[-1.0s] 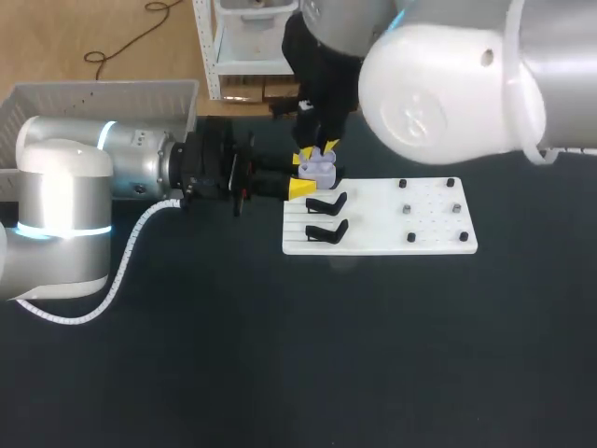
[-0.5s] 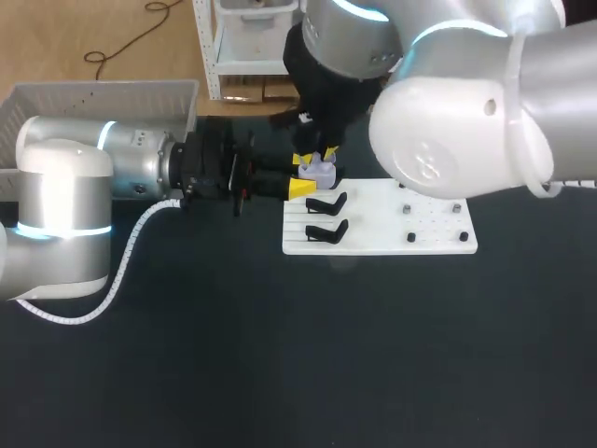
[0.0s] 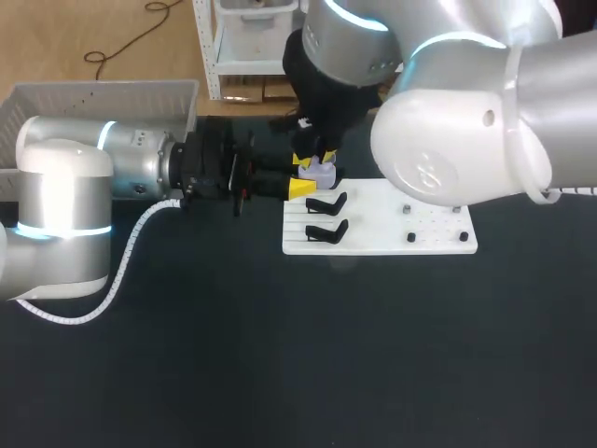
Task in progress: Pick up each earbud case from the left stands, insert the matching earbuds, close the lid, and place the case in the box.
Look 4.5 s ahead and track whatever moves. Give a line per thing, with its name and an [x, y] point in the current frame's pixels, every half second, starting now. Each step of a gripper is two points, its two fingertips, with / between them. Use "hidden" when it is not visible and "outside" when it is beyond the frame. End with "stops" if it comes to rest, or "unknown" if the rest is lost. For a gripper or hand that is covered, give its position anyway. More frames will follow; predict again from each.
lavender earbud case: [317, 170] [317, 170] [317, 170] [318, 170] [318, 170] [318, 170] [318, 172] [317, 174] [310, 161] [238, 125]
robot's left gripper: [316, 171]/[315, 183] [316, 171]/[315, 183] [316, 171]/[315, 183] [316, 171]/[315, 183] [316, 171]/[315, 183] [316, 171]/[315, 183] [316, 171]/[315, 183] [316, 171]/[315, 183] [306, 158]/[306, 169] [228, 122]/[231, 132]
robot's right gripper: [308, 162]/[318, 159] [307, 162]/[317, 159] [307, 163]/[318, 160] [306, 164]/[316, 161] [286, 157]/[328, 147] [315, 123]/[376, 131] [317, 148]/[376, 153] [320, 152]/[380, 157] [325, 95]/[389, 98] [347, 109]/[410, 111]

